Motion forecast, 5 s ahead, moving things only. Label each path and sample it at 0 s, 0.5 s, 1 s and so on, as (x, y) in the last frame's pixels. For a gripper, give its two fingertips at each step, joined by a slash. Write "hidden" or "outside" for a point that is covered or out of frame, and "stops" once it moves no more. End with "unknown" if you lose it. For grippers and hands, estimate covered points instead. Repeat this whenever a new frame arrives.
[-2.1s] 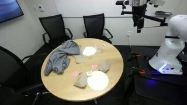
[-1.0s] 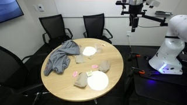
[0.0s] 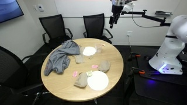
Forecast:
gripper: (115, 24)/(111, 28) (111, 24)/(107, 27) (110, 24)/(105, 27) (111, 27)/(105, 30) (110, 31)/(105, 34) (111, 33)/(106, 36) (110, 35)/(106, 38) (110, 35)/(106, 38) (108, 36)/(104, 39) (106, 38)/(102, 41) (105, 39)/(102, 42)

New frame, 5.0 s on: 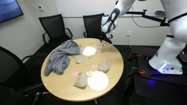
orange marker: (102, 44) (102, 44) (102, 44) (102, 44) (102, 42) (99, 38) (98, 36) (97, 36) (96, 39) stops
gripper: (105, 39)/(102, 42) (105, 40)/(102, 43) (104, 41)/(101, 44) (103, 43)/(102, 44) (102, 42)/(101, 43) (99, 37)/(98, 38) (98, 35)/(98, 36) (97, 35)/(96, 37) (95, 40)/(95, 41) stops

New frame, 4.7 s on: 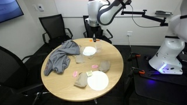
orange marker: (95, 41) (95, 38) (94, 35) hidden hidden (97, 34) (98, 36) hidden hidden hidden hidden
gripper: (95, 40)/(95, 42) (95, 38)/(94, 39) (93, 34)/(92, 35) (92, 32)/(91, 33) (96, 31)/(94, 32) (98, 31)/(97, 31) (100, 33)/(98, 33) (100, 36)/(99, 36) (99, 39)/(98, 39) (99, 42)/(97, 42) (99, 42)/(94, 42)

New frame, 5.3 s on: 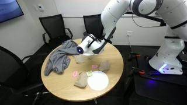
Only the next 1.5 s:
gripper: (99, 42)/(92, 41) (99, 35)/(92, 34) (101, 26)/(93, 26) (102, 20)/(93, 21)

